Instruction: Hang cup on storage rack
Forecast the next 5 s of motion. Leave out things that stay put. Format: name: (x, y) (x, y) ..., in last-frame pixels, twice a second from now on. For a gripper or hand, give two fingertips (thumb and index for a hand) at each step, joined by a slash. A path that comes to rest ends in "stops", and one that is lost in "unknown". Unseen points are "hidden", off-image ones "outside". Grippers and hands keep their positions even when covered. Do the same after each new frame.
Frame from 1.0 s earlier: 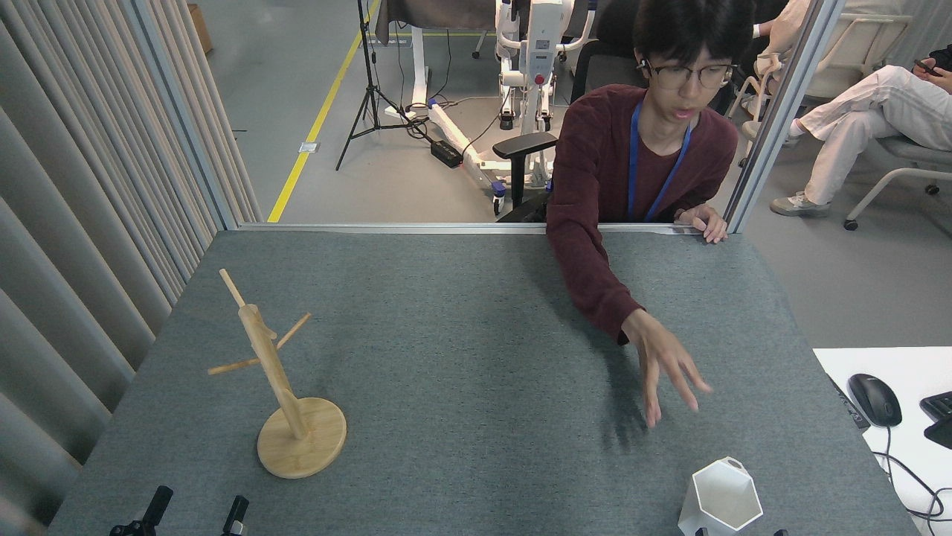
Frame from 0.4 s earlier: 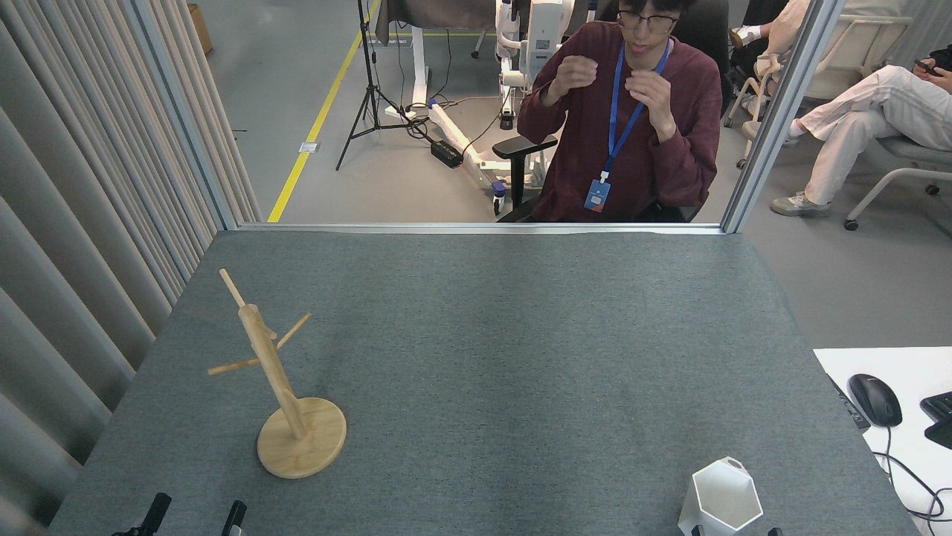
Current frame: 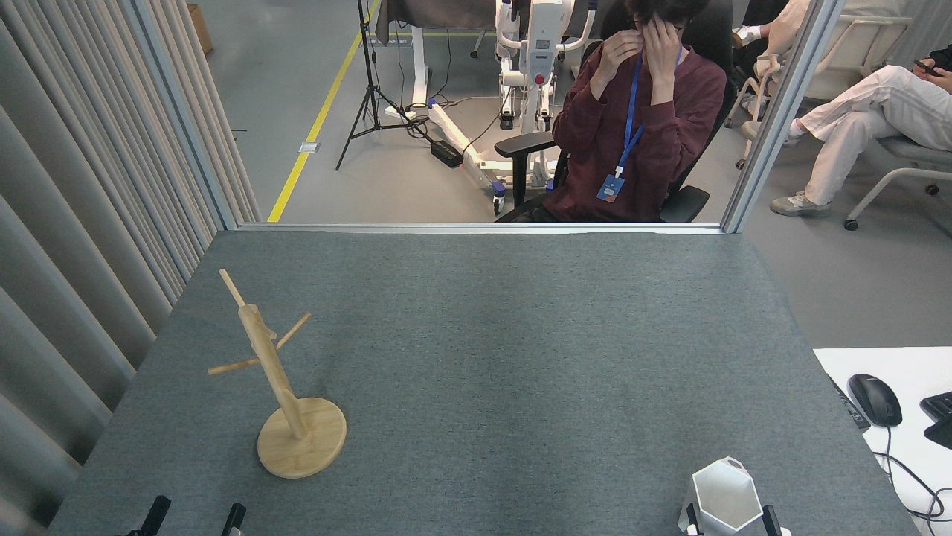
white hexagonal cup: (721, 500) (738, 460) (577, 416) (495, 464) (472, 489) (463, 496) (464, 493) (394, 471) (210, 419) (203, 396) (231, 402)
human hand on the left: (632, 51)/(640, 33) (681, 19)/(693, 6) outside outside outside outside outside outside outside outside outside
human hand on the right: (646, 43)/(653, 19) (697, 15)/(686, 0) (705, 15)/(689, 0) (699, 6)/(690, 0) outside outside outside outside outside outside outside
robot's left gripper: (169, 494)/(238, 499) (214, 487)/(279, 502) (439, 490)/outside (457, 479)/(508, 535) (455, 477)/(507, 533) (484, 479)/(497, 492) (487, 475)/(500, 489) (425, 452)/(439, 463) (198, 395)/(218, 400) (212, 368)/(231, 376) (231, 375)/(247, 384)
robot's right gripper: (759, 504)/(693, 504) (748, 458)/(714, 458) (591, 408)/(557, 419) (499, 460)/(463, 479) (480, 488)/(445, 510) (491, 497)/outside (480, 466)/(397, 515) (701, 475)/(627, 474) (731, 511)/(655, 512) stops

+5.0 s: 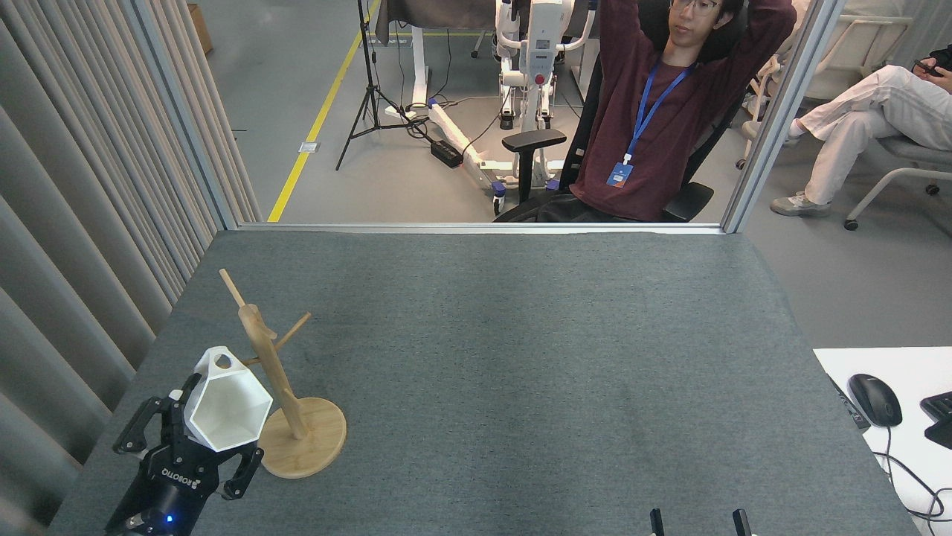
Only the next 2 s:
white hexagonal cup: (228, 402) (263, 404) (263, 405) (259, 407) (254, 409)
robot's left gripper: (229, 375)/(245, 385) (236, 372)/(293, 409) (246, 382)/(303, 418) (202, 436)/(270, 462) (166, 486)/(237, 503)
robot's right gripper: (732, 508)/(656, 509) (733, 505)/(657, 506) (737, 505)/(661, 507) (737, 507)/(661, 508) (765, 530)/(686, 528)

